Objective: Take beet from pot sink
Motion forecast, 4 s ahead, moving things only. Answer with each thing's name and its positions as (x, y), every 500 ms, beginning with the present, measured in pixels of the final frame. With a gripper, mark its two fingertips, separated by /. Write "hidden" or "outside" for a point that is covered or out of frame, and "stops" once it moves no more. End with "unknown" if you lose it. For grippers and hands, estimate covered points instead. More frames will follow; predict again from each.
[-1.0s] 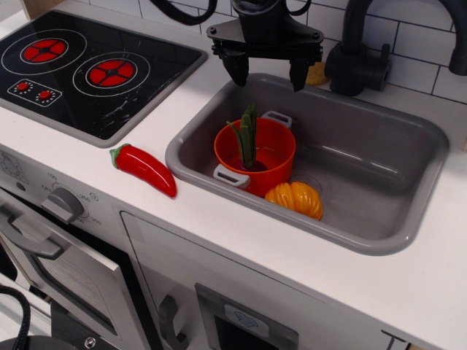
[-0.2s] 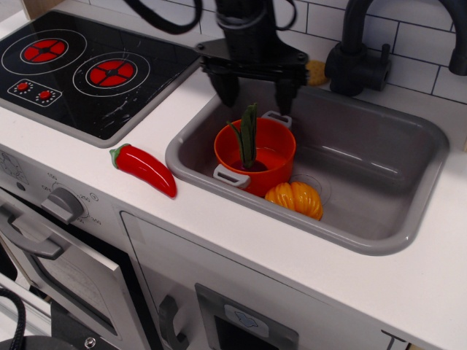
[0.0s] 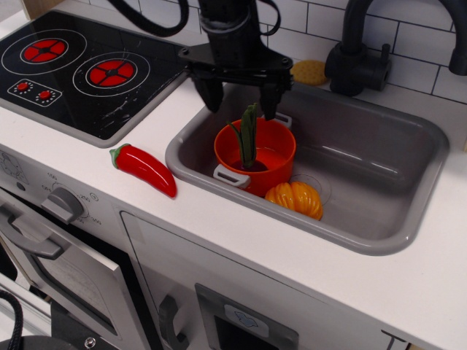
purple toy beet with green stalk: (249, 152) (254, 153) (258, 155) (257, 139) (256, 124) (273, 121) (323, 167) (351, 186) (366, 187)
black robot gripper: (215, 112)/(269, 119) (227, 130)/(281, 141) (237, 139)/(267, 146) (240, 120)/(263, 124) (243, 100)/(259, 101) (259, 95)/(272, 95) (315, 142)/(327, 143) (348, 164)/(367, 166) (368, 167)/(398, 170)

